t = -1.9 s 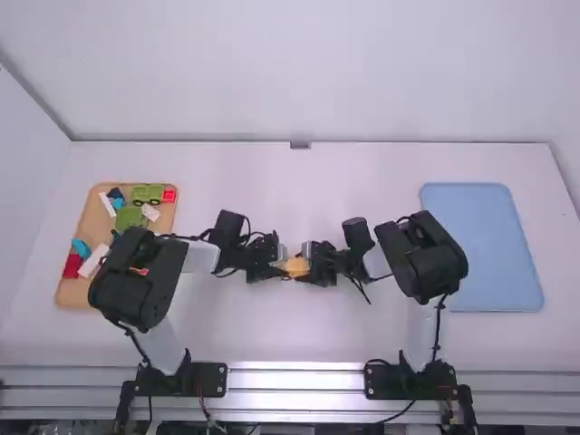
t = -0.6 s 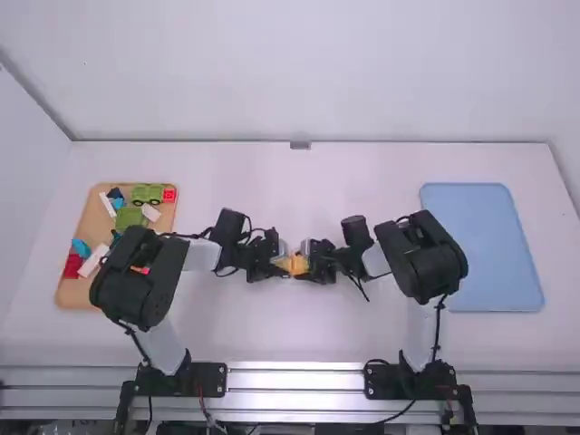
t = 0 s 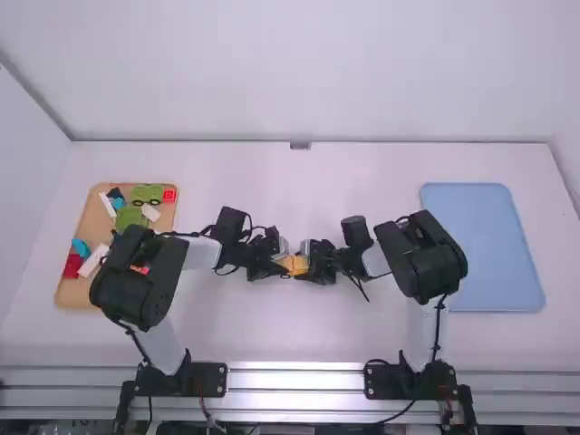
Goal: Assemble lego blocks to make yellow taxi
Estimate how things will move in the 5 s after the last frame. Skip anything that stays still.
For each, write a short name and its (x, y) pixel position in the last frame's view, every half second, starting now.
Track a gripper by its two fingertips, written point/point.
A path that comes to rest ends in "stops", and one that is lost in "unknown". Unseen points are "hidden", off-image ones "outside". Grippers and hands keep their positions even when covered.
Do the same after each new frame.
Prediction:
robot's left gripper: (287, 260)/(288, 270) (284, 256)/(285, 268) (288, 258)/(289, 270) (287, 254)/(289, 274) (286, 253)/(289, 273) (286, 256)/(289, 270) (288, 261)/(289, 271) (288, 260)/(288, 270) (288, 259)/(289, 273) (289, 246)/(292, 272) (287, 263)/(287, 263)

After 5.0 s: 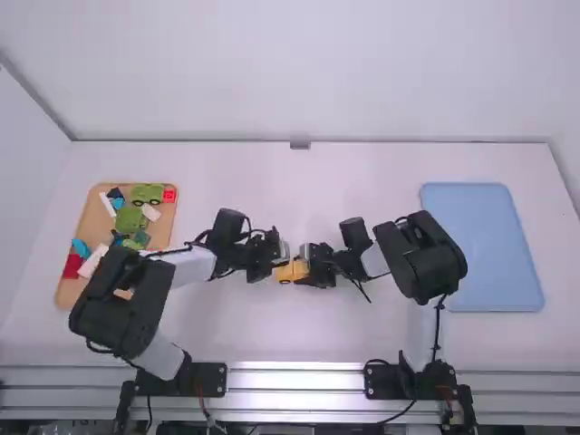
yellow lego car base with wheels: (293, 271) (294, 270) (295, 269) (296, 264) (297, 259) stops
yellow lego brick: (284, 267) (285, 267) (286, 266) (287, 261) (288, 256) stops
robot's left gripper: (287, 263)/(287, 263) (290, 268)/(290, 268) (291, 266)/(291, 266) (275, 212)/(284, 247) (242, 197)/(267, 226) (223, 196)/(255, 217) (166, 208)/(205, 210) (136, 229)/(173, 216) (104, 246)/(138, 219) (110, 255)/(141, 229) (121, 257)/(144, 236)
robot's right gripper: (295, 280)/(294, 260) (295, 279)/(295, 260) (296, 278)/(296, 259) (297, 277)/(297, 257) (300, 266)/(299, 247) (300, 268)/(301, 243) (312, 260)/(317, 227) (312, 248)/(319, 215) stops

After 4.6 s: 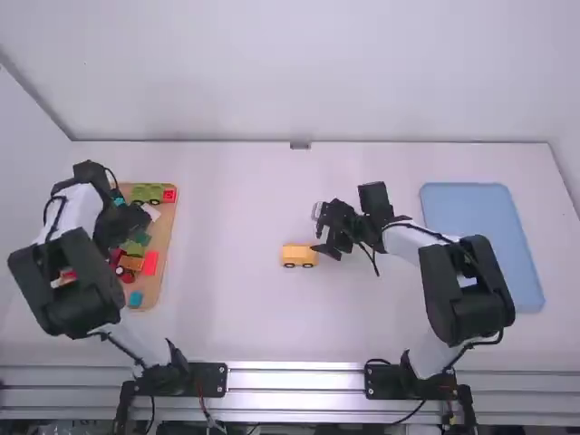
orange-yellow lego brick: (131, 263) (131, 263) (131, 263) (131, 263) hidden hidden hidden hidden hidden (188, 197) (230, 199)
robot's left gripper: (114, 254)/(144, 229) (123, 259)/(144, 239) (130, 267)/(147, 249) (124, 271)/(140, 253) (128, 275)/(143, 258) (131, 276)/(144, 260) (133, 273)/(142, 261) (134, 271)/(140, 262) (135, 258)/(143, 250) (159, 204)/(168, 201) (237, 203)/(242, 208)
robot's right gripper: (311, 246)/(319, 213) (311, 247)/(319, 213) (311, 246)/(319, 213) (311, 246)/(319, 213) (311, 247)/(319, 214) (311, 247)/(319, 214) (311, 246)/(320, 214) (311, 246)/(320, 214) (311, 246)/(320, 214) (283, 228)/(296, 196) (275, 216)/(283, 182)

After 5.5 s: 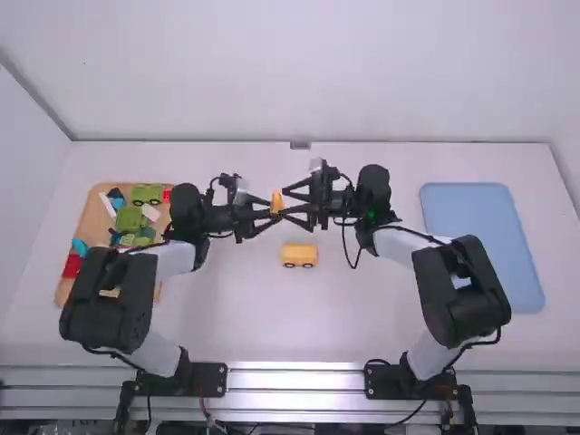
orange-yellow lego brick: (276, 203) (281, 205) (282, 199) (293, 196) (278, 207) (260, 246) (262, 251) stops
robot's left gripper: (280, 207)/(281, 216) (285, 210)/(286, 219) (281, 206)/(288, 228) (233, 224)/(260, 223) (165, 205)/(206, 197) (127, 246)/(169, 229) (130, 245)/(172, 228) (126, 247)/(165, 226) (160, 219)/(202, 215) (246, 210)/(261, 238) (266, 234)/(266, 263)
robot's right gripper: (280, 212)/(283, 192) (281, 206)/(282, 202) (283, 198)/(285, 191) (295, 192)/(301, 188) (276, 207)/(281, 200) (254, 250)/(255, 242) (257, 254)/(259, 242) (251, 255)/(257, 224) (278, 194)/(295, 165) (314, 215)/(340, 187) (336, 243)/(352, 211)

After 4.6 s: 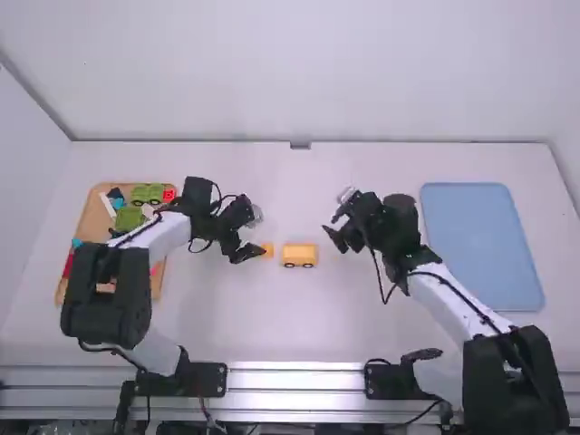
orange-yellow lego brick: (262, 250) (262, 250) (262, 250) (263, 251) (263, 253) (263, 253) (259, 251) (266, 250) (275, 249) (282, 248) (286, 248)
robot's left gripper: (256, 220)/(264, 251) (262, 235)/(263, 264) (261, 241)/(262, 266) (260, 247)/(262, 264) (259, 247)/(261, 263) (262, 251)/(263, 260) (258, 249)/(260, 259) (262, 240)/(263, 251) (277, 244)/(278, 255) (279, 243)/(279, 254) (281, 243)/(282, 253)
robot's right gripper: (323, 226)/(348, 198) (335, 246)/(350, 212) (326, 249)/(338, 212) (326, 249)/(337, 212) (326, 249)/(337, 213) (326, 249)/(337, 213) (327, 249)/(339, 212) (313, 267)/(322, 232) (304, 264)/(308, 231) (299, 269)/(301, 240) (300, 263)/(301, 247)

